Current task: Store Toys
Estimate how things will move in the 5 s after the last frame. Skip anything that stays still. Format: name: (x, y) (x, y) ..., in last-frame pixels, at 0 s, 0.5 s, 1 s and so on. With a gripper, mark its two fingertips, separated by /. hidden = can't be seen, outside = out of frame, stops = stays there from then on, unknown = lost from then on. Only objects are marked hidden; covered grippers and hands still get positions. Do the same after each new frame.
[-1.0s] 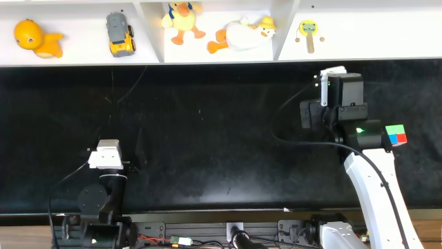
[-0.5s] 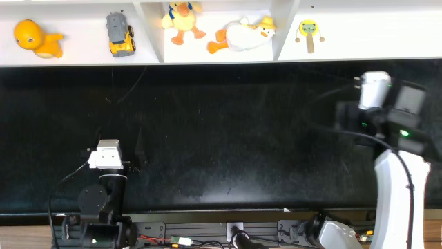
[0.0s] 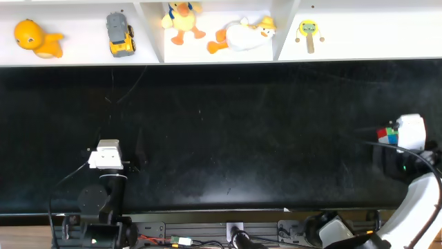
multicoloured puzzle cube: (392, 136) (392, 136) (392, 136) (392, 136) (391, 136) (390, 134) (389, 124) (397, 94) (398, 57) (391, 42) (385, 31)
robot's right gripper: (372, 153)/(410, 147) (387, 156)/(424, 150) (387, 145)/(422, 144) (380, 138)/(414, 136) (374, 141)/(406, 140) (384, 140)/(401, 139) (380, 130)/(397, 128) (393, 95)/(412, 91) (391, 61)/(410, 57) (381, 40)/(398, 37) (378, 37)/(395, 34)

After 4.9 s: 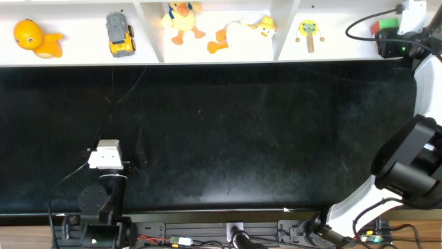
robot's right gripper: (379, 36)/(396, 34) (370, 38)/(404, 34) (369, 48)/(404, 46) (351, 82)/(388, 78) (286, 84)/(321, 75) (291, 115)/(327, 110) (305, 121)/(343, 120) (306, 124)/(345, 124) (311, 123)/(351, 124) stops

